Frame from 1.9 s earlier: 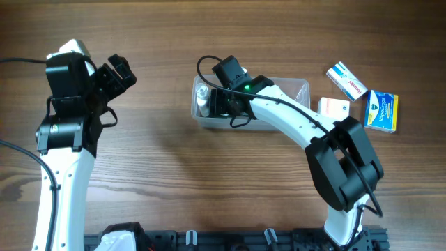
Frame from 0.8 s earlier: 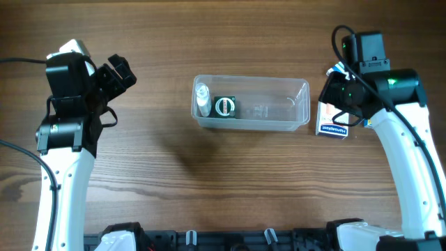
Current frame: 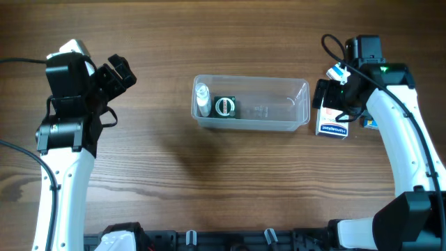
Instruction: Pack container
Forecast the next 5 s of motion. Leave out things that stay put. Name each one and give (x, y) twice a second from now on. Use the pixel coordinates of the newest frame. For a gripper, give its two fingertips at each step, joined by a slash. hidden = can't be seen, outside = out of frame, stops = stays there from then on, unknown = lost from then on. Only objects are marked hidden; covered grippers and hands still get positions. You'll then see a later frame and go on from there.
robot's right gripper: (318, 101)/(354, 109) (317, 110)/(350, 117) (316, 107)/(349, 111) (318, 110)/(349, 112) (317, 115)/(348, 119) (320, 105)/(354, 109) (313, 105)/(345, 105) (312, 109)/(343, 109) (312, 113)/(343, 114) (310, 114)/(341, 116) (314, 114)/(338, 115)

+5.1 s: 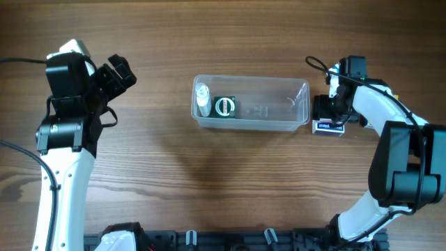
white Hansaplast plaster box: (328, 116) (334, 110) (315, 91) (261, 91) (251, 94) (251, 98) (252, 100) (250, 103) (249, 107) stops
robot's right gripper: (315, 114)/(338, 116) (324, 106)/(350, 110) (296, 85)/(322, 90) (244, 88)/(271, 88) (235, 92)/(261, 91) (236, 97)/(261, 97) (238, 100)/(264, 100) (236, 100)/(266, 99) (310, 84)/(348, 95) (379, 92)/(414, 109) (378, 102)/(410, 117)

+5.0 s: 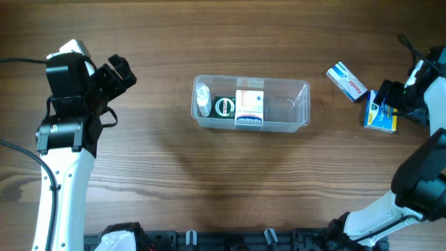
blue and yellow VapoDrops box: (381, 112) (381, 112) (381, 112) (384, 110) (359, 95) (331, 88) (312, 94) (294, 99) (284, 105) (281, 110) (280, 111)
robot's right gripper: (378, 102)/(410, 117) (370, 101)/(401, 113) (362, 111)/(393, 121) (366, 114)/(388, 124) (354, 95)/(378, 106) (284, 87)/(309, 90) (269, 99)/(294, 101) (274, 104)/(299, 107) (270, 106)/(302, 109) (276, 92)/(310, 96) (350, 69)/(385, 82)

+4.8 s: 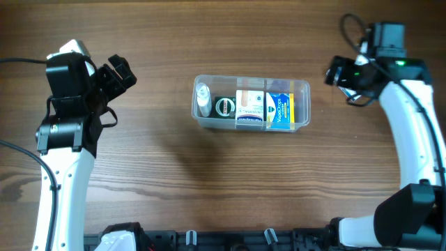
white Panadol box: (346, 81) (346, 81) (346, 81) (346, 80) (346, 80) (346, 80) (347, 80) (347, 80) (342, 70) (316, 60) (279, 86)
robot's right gripper: (331, 74)/(366, 86) (344, 69)/(378, 73) (337, 75)/(369, 70) (337, 74)/(368, 70) (333, 73)/(364, 68) (331, 80)/(360, 71) (335, 81)/(358, 76) (340, 81)/(352, 79) (348, 69)/(362, 67) (303, 69)/(316, 59) (275, 92)/(285, 79)

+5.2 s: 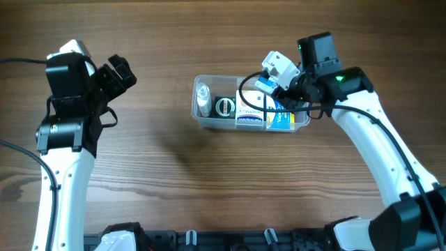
white Panadol box: (277, 92) (275, 110) stops
robot's right gripper: (273, 96)/(282, 83) (267, 107)/(273, 90) (266, 101)/(270, 95) (271, 108)/(271, 108) (270, 106)/(270, 106) (263, 112)/(264, 112) (262, 106)/(263, 106) (319, 109)/(330, 105) (384, 213)/(396, 207) (400, 249)/(413, 241) outside/(444, 234)

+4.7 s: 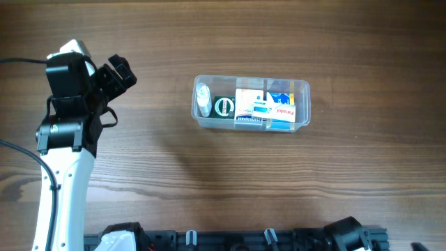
robot's left gripper: (94, 81)/(126, 62) (94, 81)/(126, 62) (94, 81)/(126, 62) (94, 81)/(126, 62) (94, 81)/(126, 62) (94, 81)/(126, 62) (94, 81)/(126, 62) (48, 98)/(90, 82) (5, 213)/(60, 220) (72, 165)/(110, 154) (97, 125)/(136, 125)
robot's right gripper: outside/(417, 242) (368, 242)/(412, 205) (334, 165)/(374, 148) (306, 130)/(338, 122) (297, 138)/(332, 127) stops

